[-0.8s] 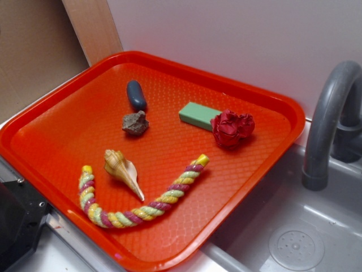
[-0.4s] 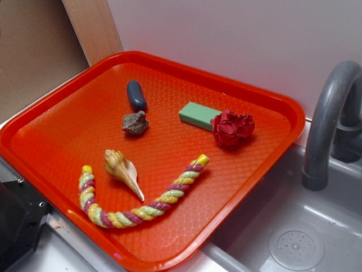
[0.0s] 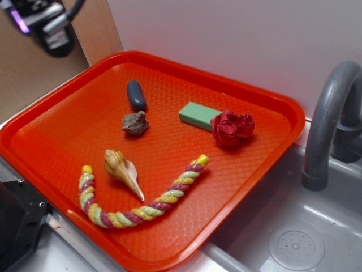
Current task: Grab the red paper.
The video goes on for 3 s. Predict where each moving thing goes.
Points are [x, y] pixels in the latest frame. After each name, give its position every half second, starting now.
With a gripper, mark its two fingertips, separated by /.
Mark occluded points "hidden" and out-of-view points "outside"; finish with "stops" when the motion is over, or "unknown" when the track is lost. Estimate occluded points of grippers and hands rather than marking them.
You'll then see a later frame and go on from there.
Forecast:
crumpled red paper: [232, 129] [232, 129] [232, 129] [232, 129] [230, 128] [186, 91] [118, 29]
robot's right gripper: [38, 24]/[58, 38] [116, 43]/[151, 58] [177, 75]/[214, 94] [208, 103]/[243, 123] [237, 121]/[263, 131] [201, 86]/[219, 93] [115, 11]/[132, 15]

